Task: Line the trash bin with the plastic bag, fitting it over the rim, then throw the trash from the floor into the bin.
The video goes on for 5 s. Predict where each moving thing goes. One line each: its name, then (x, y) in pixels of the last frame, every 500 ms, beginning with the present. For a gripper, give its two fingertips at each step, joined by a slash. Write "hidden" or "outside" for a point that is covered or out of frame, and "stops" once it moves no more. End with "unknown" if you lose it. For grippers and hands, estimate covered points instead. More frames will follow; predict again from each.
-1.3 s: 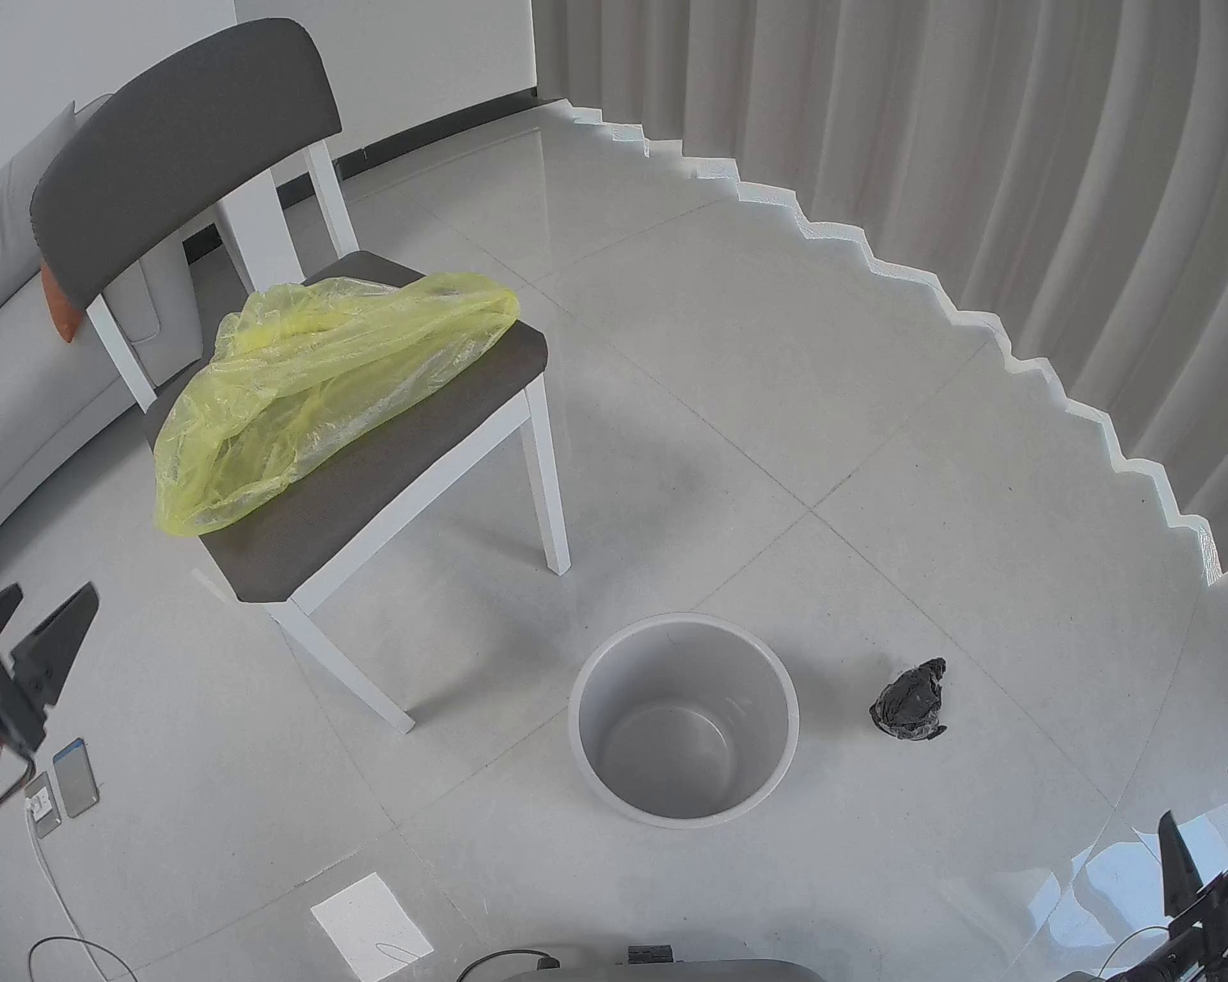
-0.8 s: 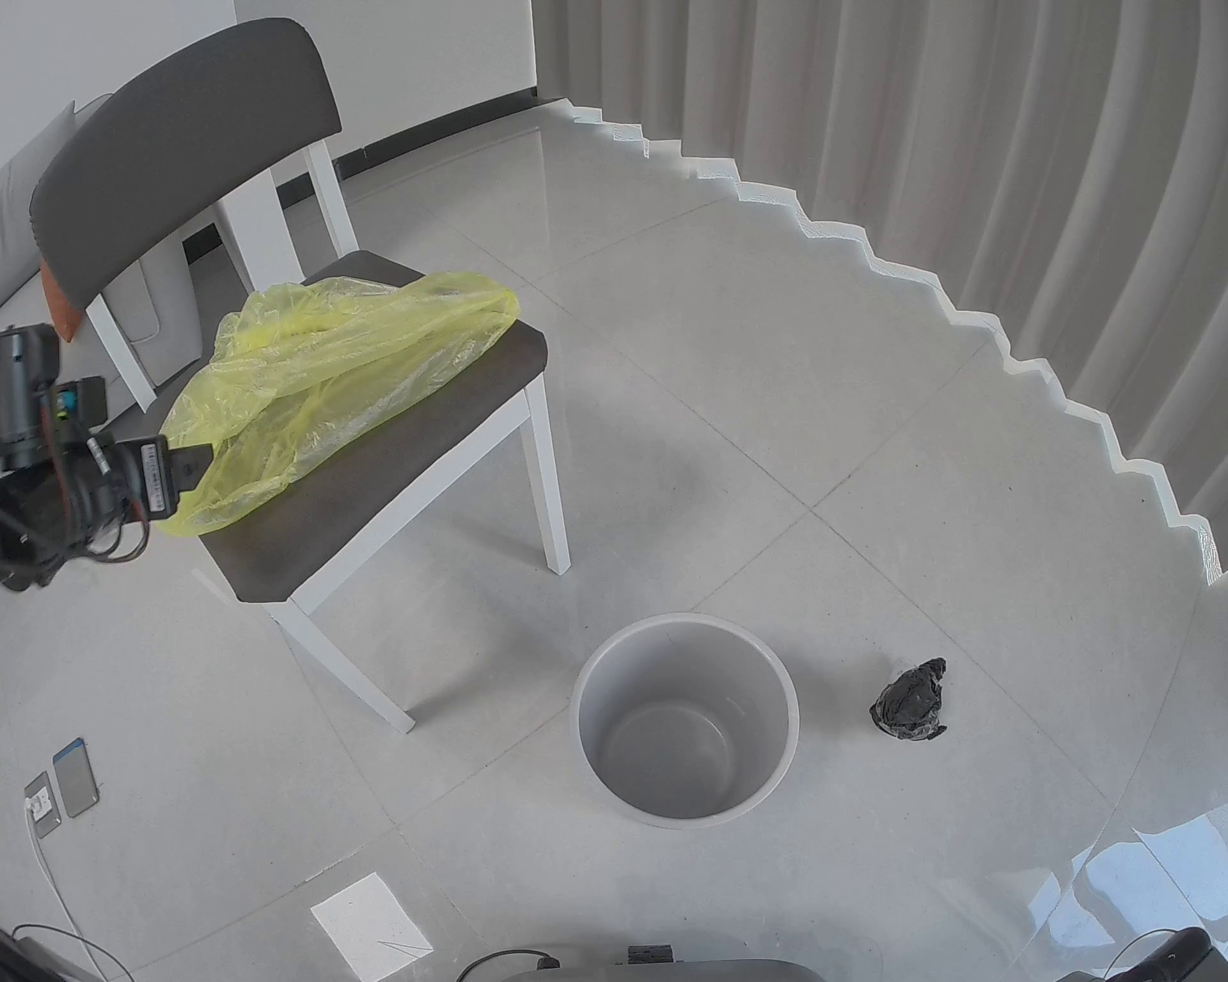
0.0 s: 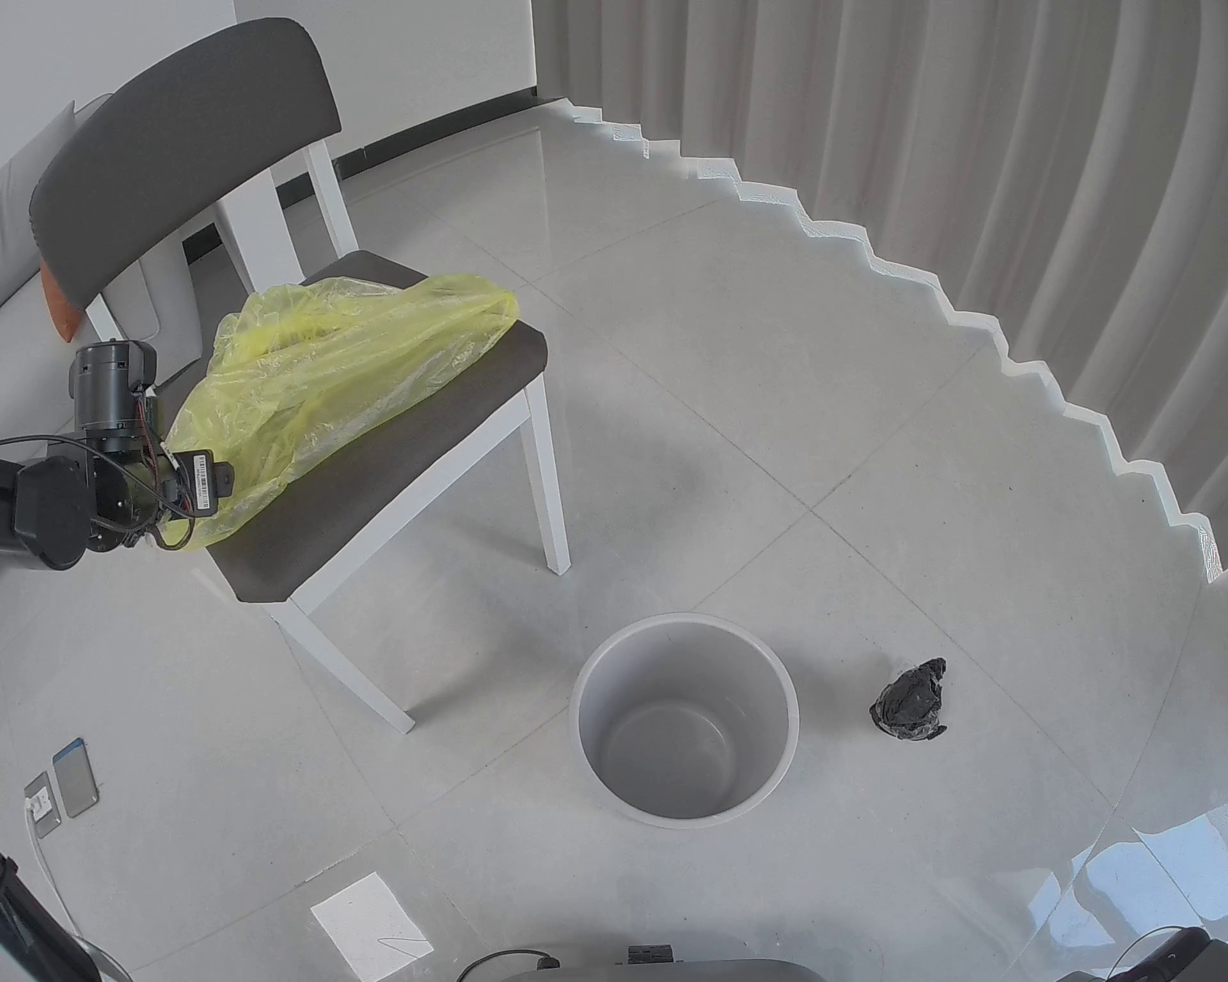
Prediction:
yellow plastic bag: (319, 389) (357, 390) (395, 391) (434, 391) (538, 456) (596, 481) (593, 469) (602, 478) (619, 490) (635, 490) (642, 472)
robot's left gripper: (144, 489)/(229, 482) (157, 495)/(198, 491) (236, 402)/(241, 403) (380, 380)/(386, 387) (438, 405)/(442, 418) (462, 411)/(466, 424) (488, 365)/(493, 379) (521, 381)/(526, 395) (539, 398)/(544, 411) (570, 384)/(576, 397) (513, 391)/(518, 401)
robot's right gripper: outside outside outside (1120, 324)/(1172, 339) (986, 336)/(1048, 344) (943, 403)/(1000, 403) (925, 406)/(981, 405) (881, 380)/(942, 384) (859, 367)/(921, 372) (818, 393)/(877, 394) (869, 417)/(872, 417)

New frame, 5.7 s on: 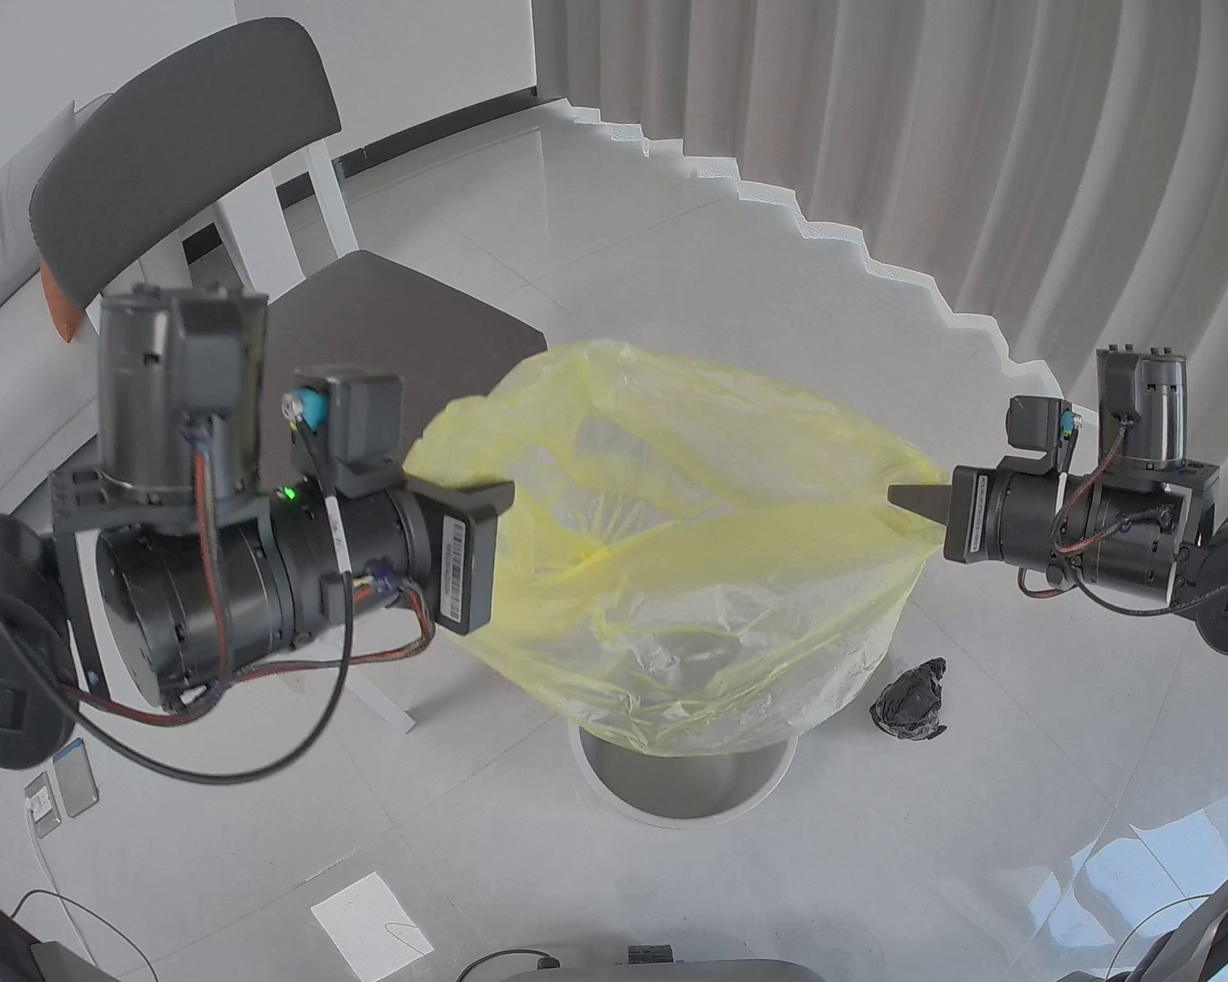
yellow plastic bag: (681, 543) (718, 633) (729, 694) (711, 718) (696, 739) (693, 736) (693, 733) (683, 729) stops
robot's left gripper: (503, 496)/(511, 499) (582, 580)/(589, 582) (619, 690)/(625, 691) (624, 729)/(629, 731) (592, 731)/(597, 732) (581, 716)/(586, 716) (578, 711)/(583, 712) (526, 715)/(621, 729) (500, 703)/(595, 716) (476, 688)/(572, 701) (457, 665)/(555, 674)
robot's right gripper: (892, 491)/(896, 491) (903, 566)/(907, 565) (882, 629)/(886, 628) (846, 674)/(849, 673) (832, 695)/(836, 694) (806, 699)/(842, 690) (842, 642)/(901, 620) (760, 633)/(817, 596) (721, 715)/(769, 641) (710, 701)/(755, 620) (708, 678)/(750, 601)

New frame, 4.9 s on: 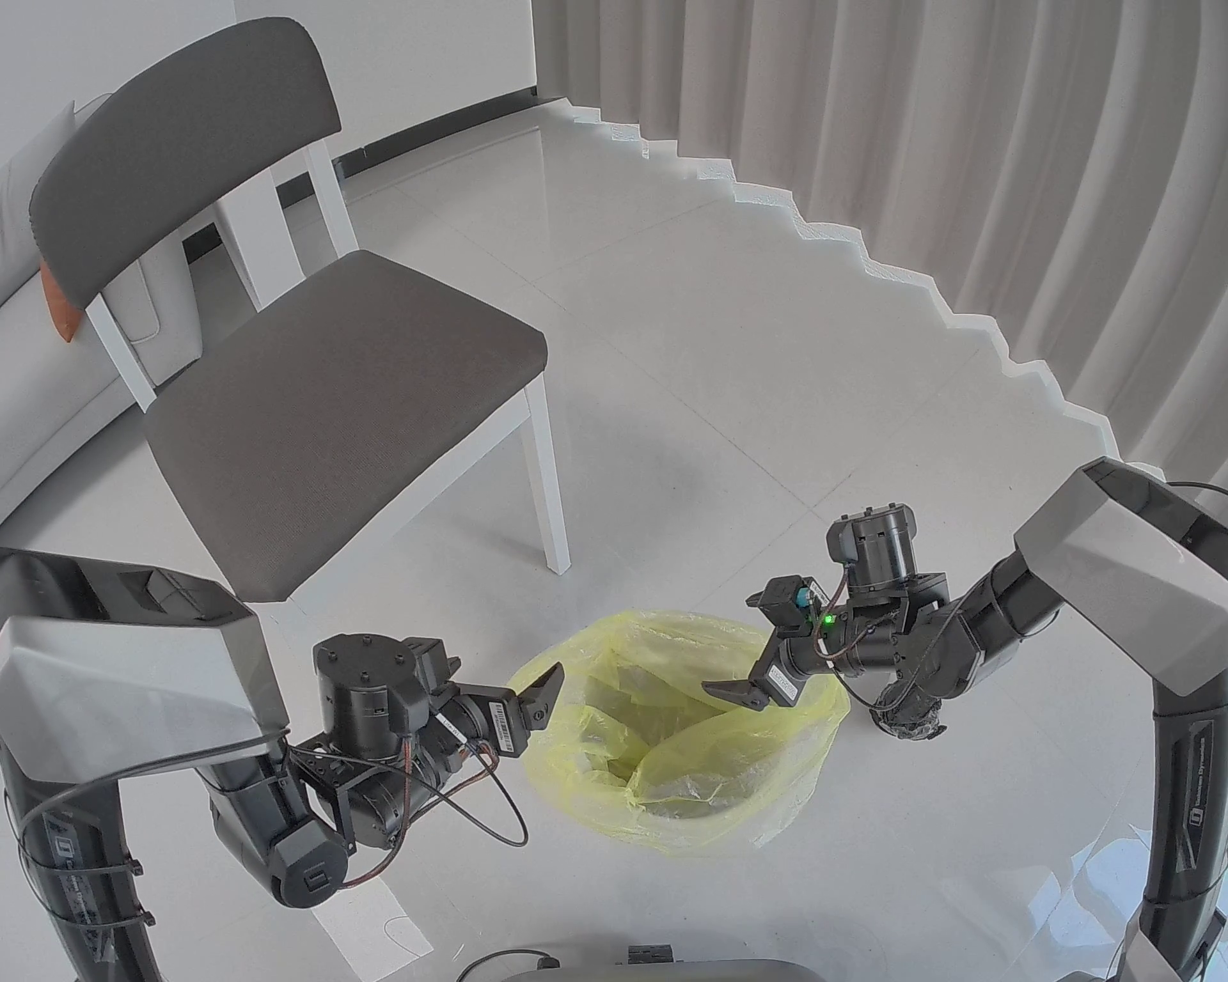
yellow plastic bag: (681, 727) (681, 724) (677, 709) (672, 698) (679, 708) (684, 715) (684, 717) stops
robot's left gripper: (462, 666)/(559, 676) (434, 661)/(530, 669) (422, 662)/(516, 666) (413, 667)/(507, 671) (415, 680)/(509, 685) (437, 675)/(531, 683) (460, 683)/(551, 696) (488, 670)/(576, 681) (535, 685)/(543, 686) (548, 685)/(552, 686) (547, 683)/(552, 683)
robot's right gripper: (706, 682)/(750, 604) (720, 636)/(742, 599) (720, 573)/(723, 569) (715, 533)/(717, 529) (732, 581)/(734, 577) (738, 610)/(782, 548) (782, 573)/(845, 537) (848, 659)/(911, 627) (840, 697)/(901, 665) (801, 687)/(861, 663) (812, 686)/(818, 684)

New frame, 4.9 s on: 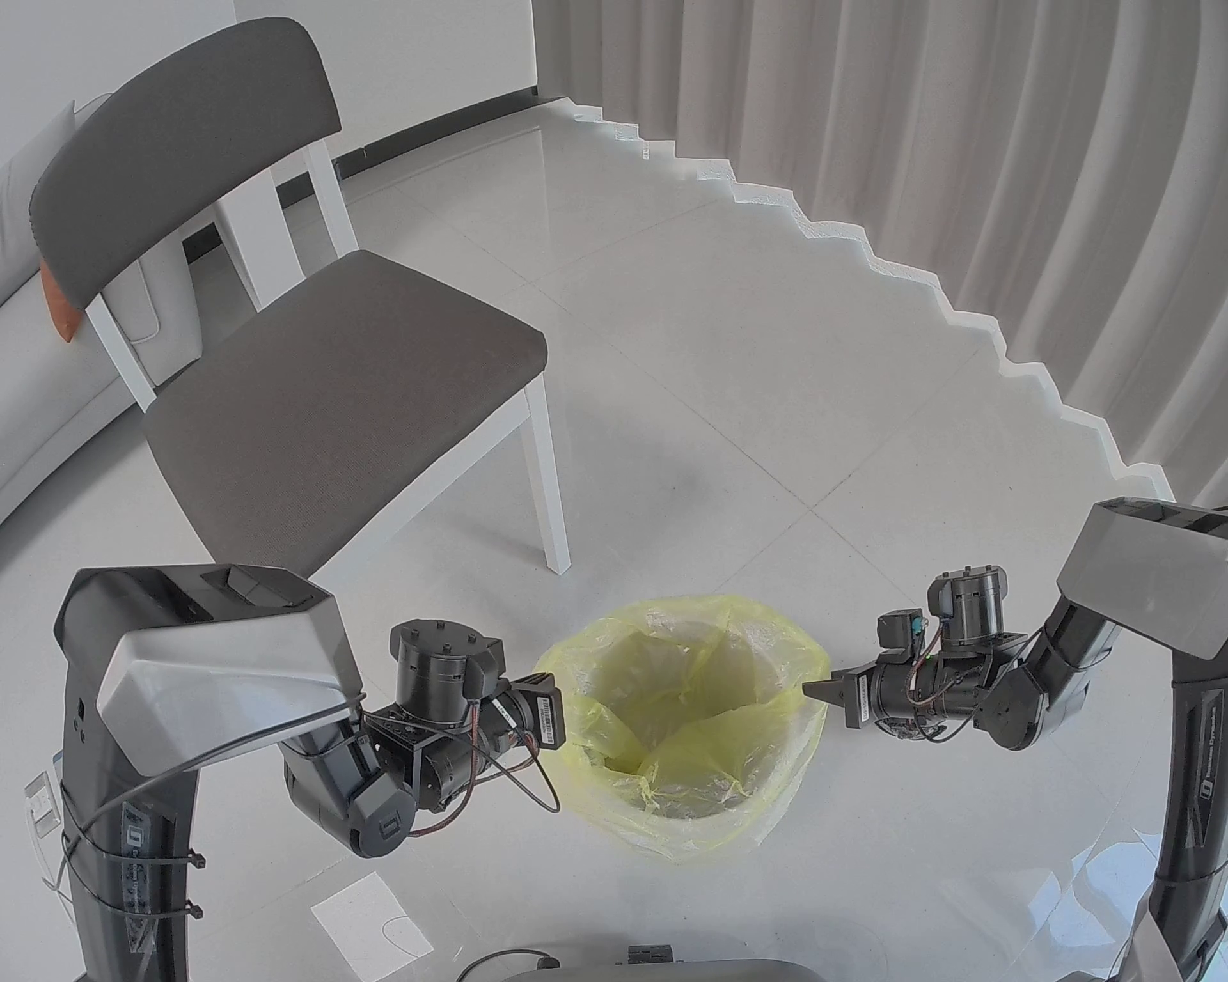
robot's left gripper: (548, 682)/(552, 683) (542, 704)/(546, 705) (545, 703)/(549, 703) (547, 719)/(551, 719) (551, 708)/(555, 708) (547, 701)/(551, 702) (500, 702)/(581, 708) (469, 695)/(550, 700) (466, 686)/(549, 691) (473, 685)/(558, 693) (474, 695)/(558, 703)
robot's right gripper: (805, 685)/(826, 677) (831, 705)/(833, 703) (828, 706)/(831, 705) (821, 723)/(824, 721) (820, 714)/(824, 712) (825, 714)/(881, 693) (782, 689)/(842, 661) (701, 691)/(761, 667) (667, 720)/(725, 697) (670, 742)/(729, 720) (673, 748)/(735, 723)

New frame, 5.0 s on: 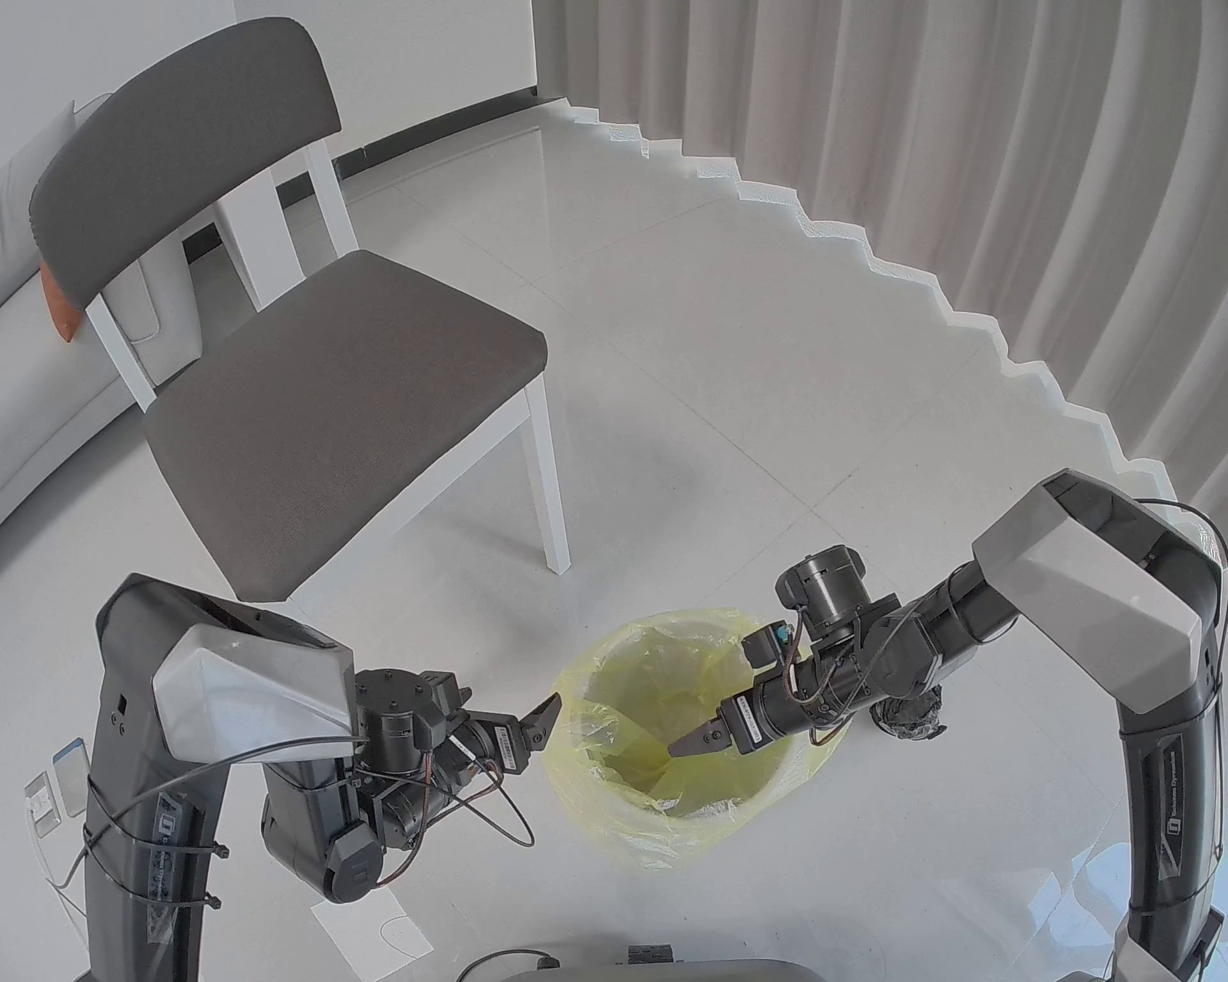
crumpled black trash: (909, 702) (909, 702) (909, 702) (909, 702) (909, 702) (909, 702) (909, 702) (909, 702) (909, 702) (902, 705) (915, 589)
robot's left gripper: (474, 695)/(558, 703) (476, 702)/(561, 711) (478, 699)/(563, 708) (481, 706)/(565, 717) (483, 746)/(564, 760) (479, 733)/(560, 751) (424, 716)/(506, 728) stops
robot's right gripper: (673, 748)/(735, 723) (660, 733)/(723, 707) (680, 800)/(742, 763) (684, 705)/(750, 671) (841, 602)/(904, 584) (890, 588)/(951, 575) (896, 632)/(955, 618) (902, 668)/(960, 652) (896, 687)/(953, 672) (923, 686)/(925, 685) (949, 575)/(952, 574)

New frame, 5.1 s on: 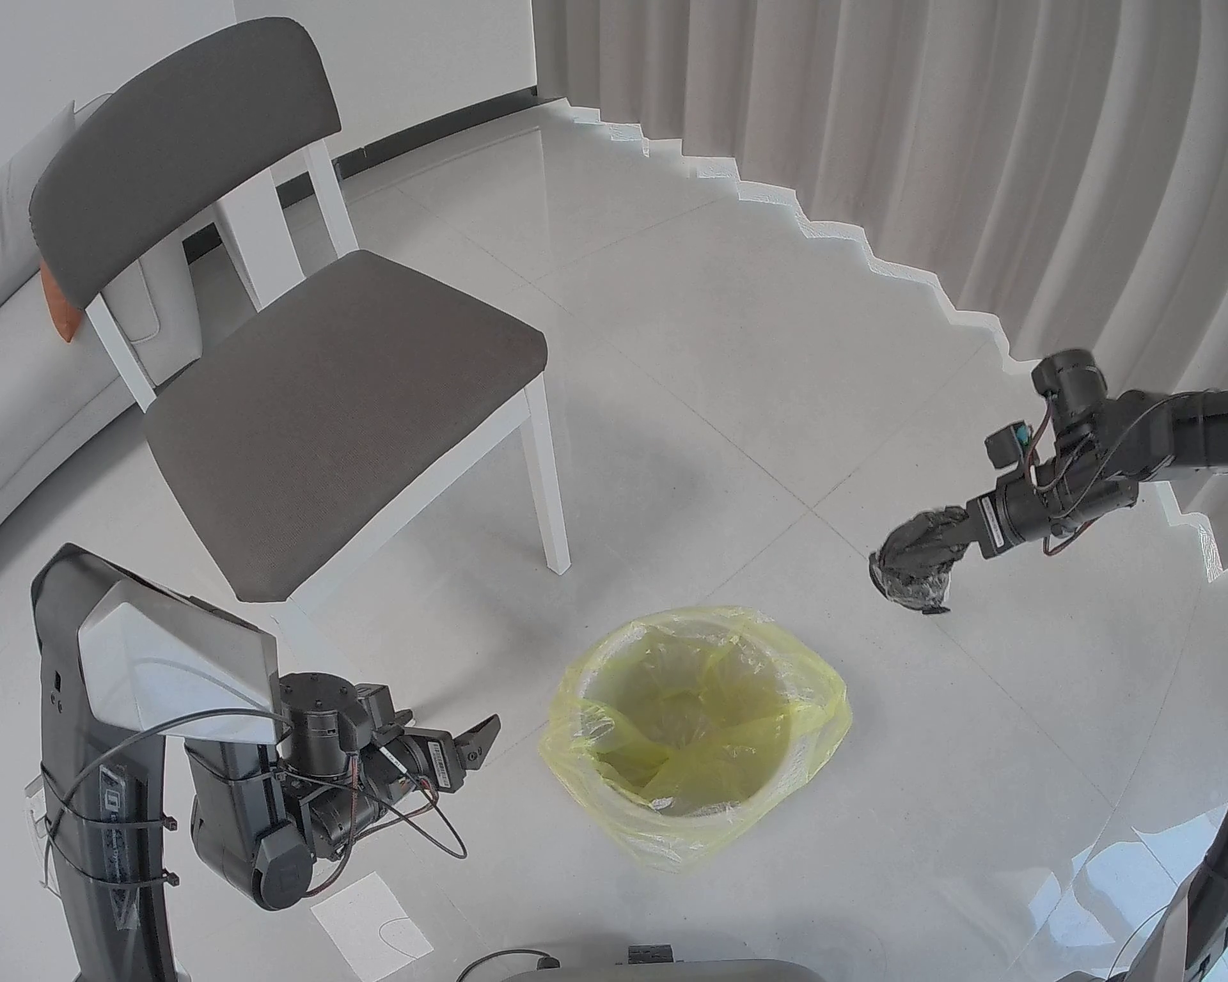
crumpled black trash: (919, 560) (829, 620) (742, 680) (698, 703) (694, 709) (707, 725) (703, 736) (702, 742) (677, 759) stops
robot's right gripper: (947, 540)/(950, 539) (867, 568)/(870, 565) (770, 668)/(773, 664) (715, 690)/(718, 687) (721, 713)/(725, 710) (724, 693)/(728, 690) (721, 732)/(724, 729) (702, 741)/(736, 711) (694, 725)/(752, 677) (697, 689)/(758, 639) (823, 576)/(894, 527)

